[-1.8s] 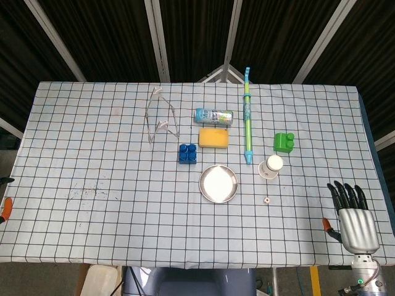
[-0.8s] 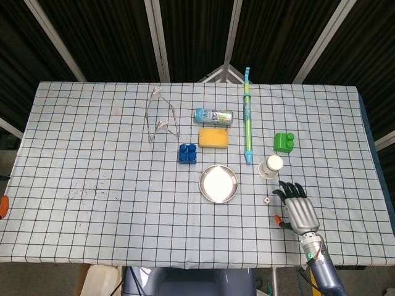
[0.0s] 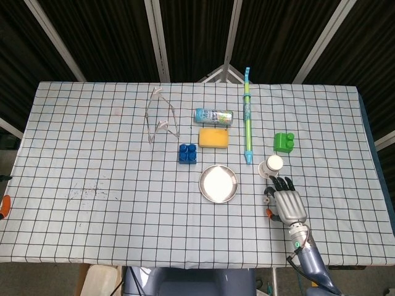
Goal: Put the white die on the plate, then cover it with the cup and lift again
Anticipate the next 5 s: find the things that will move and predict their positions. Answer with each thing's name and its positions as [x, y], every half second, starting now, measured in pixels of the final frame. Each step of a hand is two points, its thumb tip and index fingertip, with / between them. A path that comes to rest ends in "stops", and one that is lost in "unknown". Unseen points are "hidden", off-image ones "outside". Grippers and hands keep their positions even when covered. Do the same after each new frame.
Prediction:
small white die: [267, 200] [267, 200] [267, 200] [267, 201] [266, 201] [257, 200] [235, 197] [222, 187] [216, 186] stops
right robot hand: [268, 210]/[265, 193] [268, 209]/[266, 194] [268, 208]/[266, 195] [267, 206]/[266, 196] [266, 205]/[266, 197] [257, 204]/[256, 196] [235, 202]/[233, 194] [221, 191]/[219, 184] [219, 191]/[216, 181] [250, 179]/[249, 154] [275, 171]/[275, 137]

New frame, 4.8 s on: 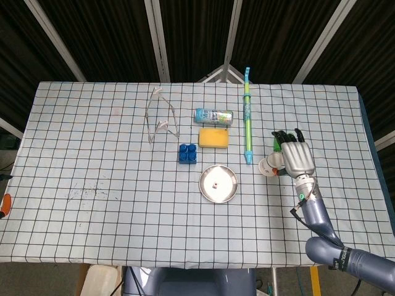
white paper cup: [271, 164] [271, 164] [271, 164] [271, 164] [272, 164] [273, 165] [270, 163] [249, 168] [225, 178] [219, 181] [218, 182]
right robot hand: [274, 170]/[274, 134] [276, 174]/[275, 141] [273, 174]/[270, 146] [272, 170]/[272, 151] [273, 169]/[273, 151] [275, 170]/[275, 152] [273, 168]/[273, 152] [252, 174]/[249, 157] [228, 185]/[222, 167] [221, 187]/[215, 170] [220, 188]/[214, 171]

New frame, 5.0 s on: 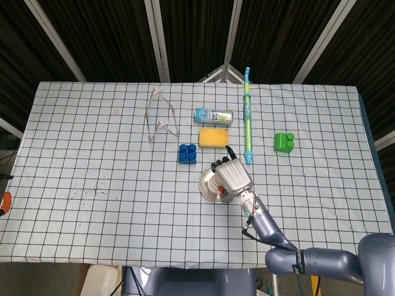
white paper cup: [218, 182] [219, 182] [222, 183] [222, 183] [220, 182] [220, 176] [233, 180] [217, 188] [222, 180] [226, 185] [216, 190]
round metal plate: [218, 184] [218, 184] [219, 184] [219, 184] [219, 183] [218, 181] [229, 178] [223, 187] [223, 186] [227, 187] [226, 192]
right robot hand: [220, 188]/[214, 171] [222, 187]/[215, 170] [224, 188]/[218, 171] [223, 189]/[217, 172] [220, 189]/[214, 173] [220, 184]/[215, 169] [233, 188]/[228, 172] [218, 195]/[212, 180] [222, 188]/[217, 173] [226, 193]/[221, 179] [216, 198]/[211, 184]

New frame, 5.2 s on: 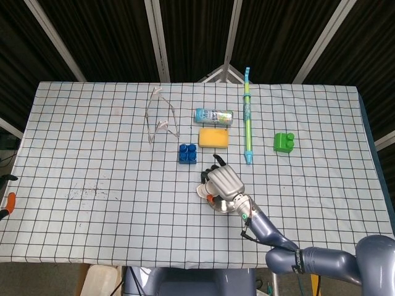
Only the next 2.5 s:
white paper cup: [208, 189] [224, 167] [252, 157] [262, 159] [266, 164] [270, 165]
right robot hand: [209, 197]/[203, 183] [223, 175]/[220, 160] [251, 164]/[249, 149] [260, 166]/[258, 151] [265, 170]/[262, 154] [270, 178]/[261, 140]

